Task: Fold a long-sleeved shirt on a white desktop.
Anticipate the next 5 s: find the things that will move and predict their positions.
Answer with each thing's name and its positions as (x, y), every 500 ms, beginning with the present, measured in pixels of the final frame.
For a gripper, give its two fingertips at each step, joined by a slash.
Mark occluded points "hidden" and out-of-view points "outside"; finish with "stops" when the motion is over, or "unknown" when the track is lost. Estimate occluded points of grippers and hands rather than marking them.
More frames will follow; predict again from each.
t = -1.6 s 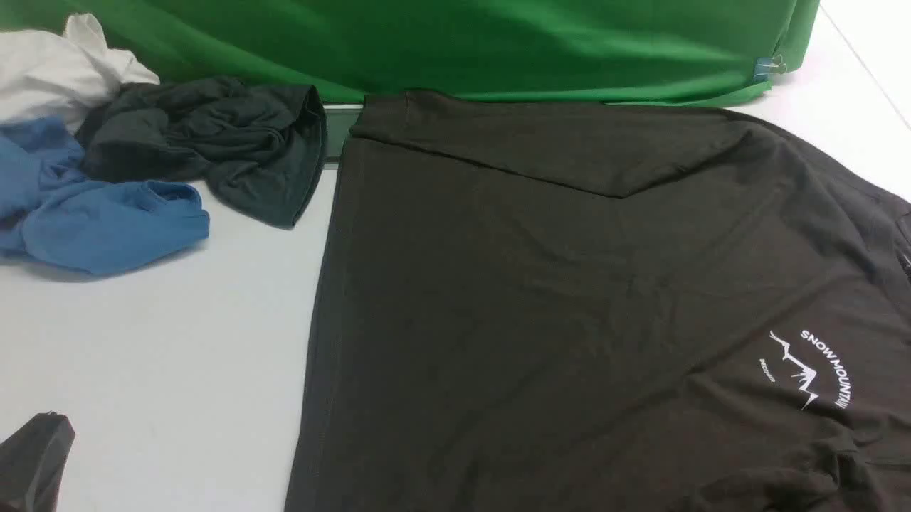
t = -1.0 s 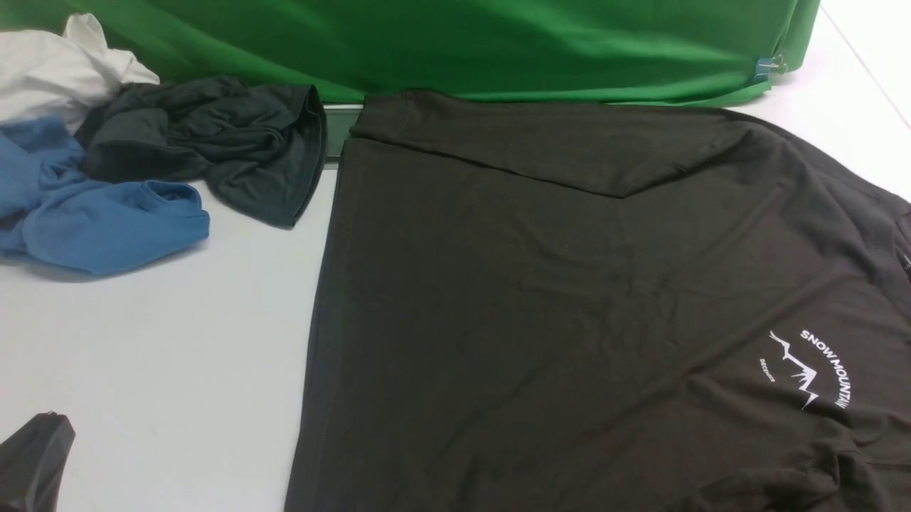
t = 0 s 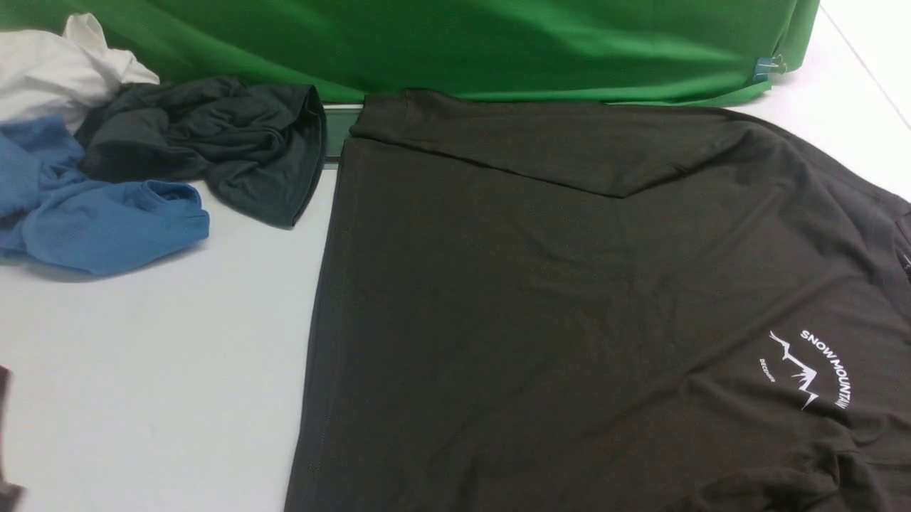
robot's left gripper: outside (3, 315)/(7, 316) (275, 468)/(277, 470) outside outside outside outside outside outside outside outside

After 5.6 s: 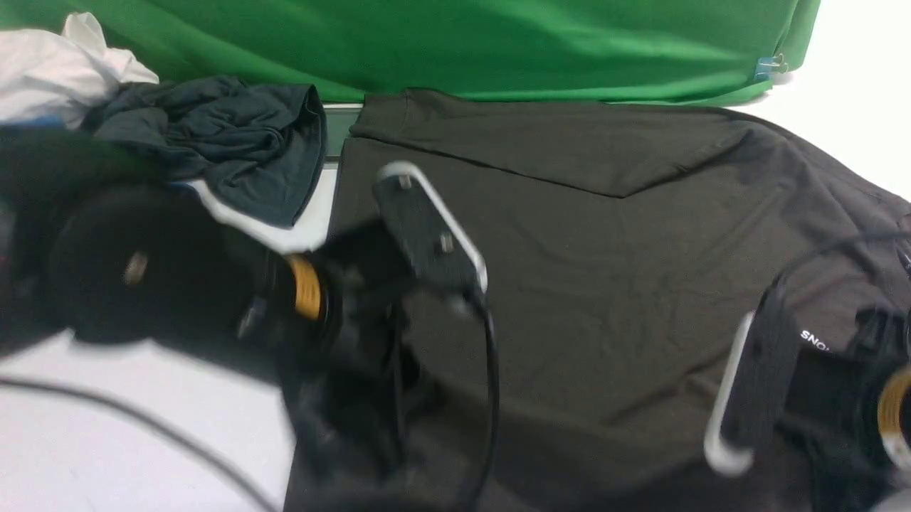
robot's left gripper: (417, 402)/(420, 408) (417, 303)/(420, 307) (394, 263)/(411, 280) (386, 221)/(393, 228) (444, 370)/(446, 372) (446, 439)/(447, 441) (449, 442)/(450, 444) (449, 443)/(450, 445) (445, 453)/(446, 455) (434, 461)/(435, 463) (435, 448)/(437, 450)
robot's right gripper: (783, 435)/(784, 429) (723, 341)/(725, 337) (688, 331)/(707, 302) (729, 290)/(760, 267) (820, 359)/(868, 344) (890, 362)/outside (894, 364)/outside (908, 393)/outside outside outside (847, 312)/(865, 312)

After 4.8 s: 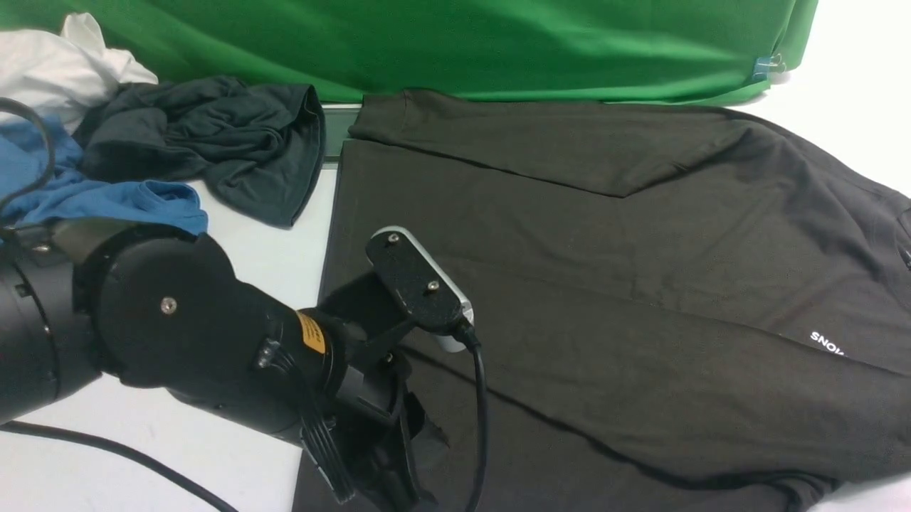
robot's left gripper: (432, 448)/(433, 450) (422, 294)/(423, 295) (369, 283)/(371, 284) (366, 311)/(368, 312) (367, 310)/(368, 312) (366, 319)/(367, 320) (359, 318)/(361, 319) (351, 310)/(353, 311) (359, 306)/(361, 308) stops
robot's right gripper: outside (752, 209)/(759, 208) (678, 92)/(708, 86) (685, 71)/(727, 67) (696, 116)/(736, 114) (698, 126)/(704, 125) (699, 95)/(704, 95) (727, 149)/(733, 148) (606, 95)/(644, 84) (597, 138)/(616, 130) (607, 114)/(610, 113)

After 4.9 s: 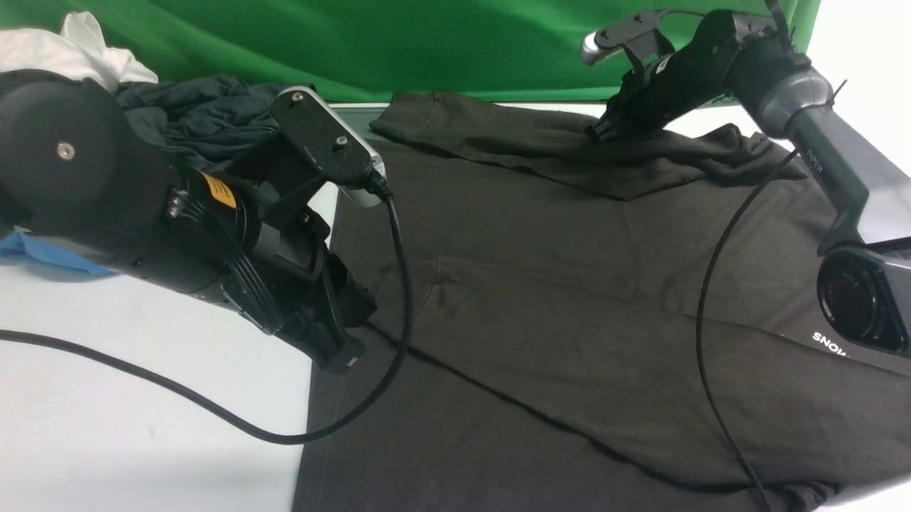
robot's left gripper: (361, 310)/(363, 311) (361, 310)/(363, 311) (360, 314)/(361, 316) (360, 314)/(361, 316) (361, 311)/(362, 312) (361, 311)/(362, 312) (360, 311)/(361, 312) (356, 304)/(358, 306) (345, 292)/(347, 294) (347, 292)/(348, 294) (356, 290)/(357, 292)
robot's right gripper: (605, 128)/(609, 127) (609, 100)/(612, 98) (609, 103)/(614, 100) (609, 106)/(616, 103) (599, 137)/(612, 133) (612, 91)/(615, 90) (622, 95)/(625, 94) (612, 99)/(615, 98) (624, 166)/(628, 164) (597, 105)/(631, 94) (561, 131)/(592, 119)

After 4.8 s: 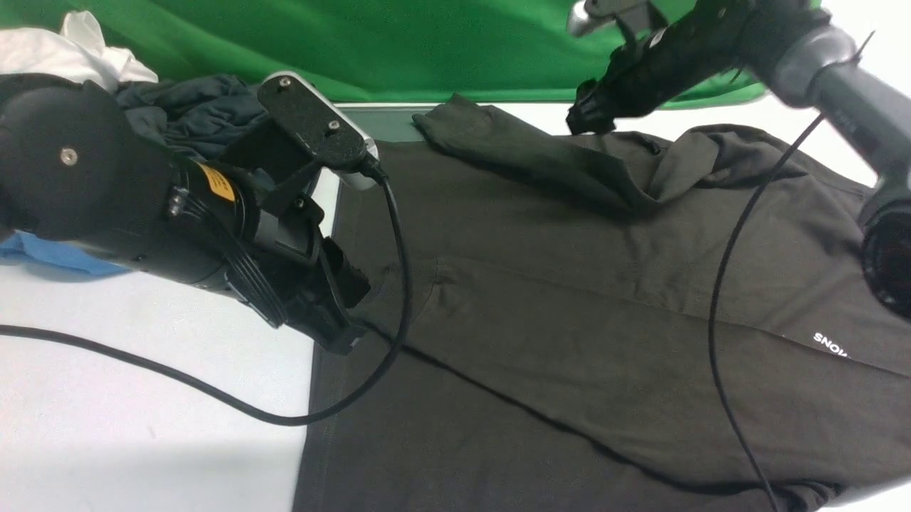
robot's right gripper: (572, 120)/(604, 109) (553, 147)/(583, 135) (562, 145)/(568, 143) (560, 129)/(563, 128) (531, 133)/(534, 132) (489, 209)/(513, 204) (515, 123)/(552, 125) (492, 159)/(523, 163) (495, 155)/(523, 160) (494, 163)/(517, 168) (498, 142)/(501, 142)

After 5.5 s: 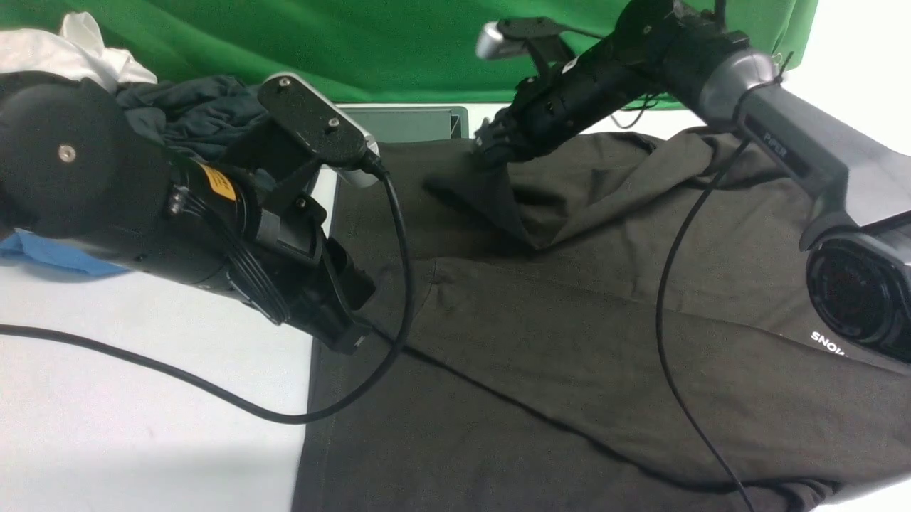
robot's left gripper: (360, 292)/(361, 294) (359, 292)/(361, 294) (359, 294)/(360, 296) (354, 302)/(356, 304) (354, 300)/(356, 302) (355, 298)/(356, 299) (354, 302)/(355, 303) (391, 329)/(392, 331) (425, 330)/(426, 332) (426, 349)/(427, 351) (426, 350)/(427, 352)
robot's right gripper: (483, 153)/(486, 152) (433, 202)/(436, 201) (405, 232)/(412, 229) (388, 191)/(408, 186) (527, 199)/(530, 198) (470, 231)/(472, 231) (364, 270)/(366, 269) (638, 112)/(641, 111) (622, 126)/(625, 125) (697, 184)/(699, 184) (730, 85)/(733, 84)

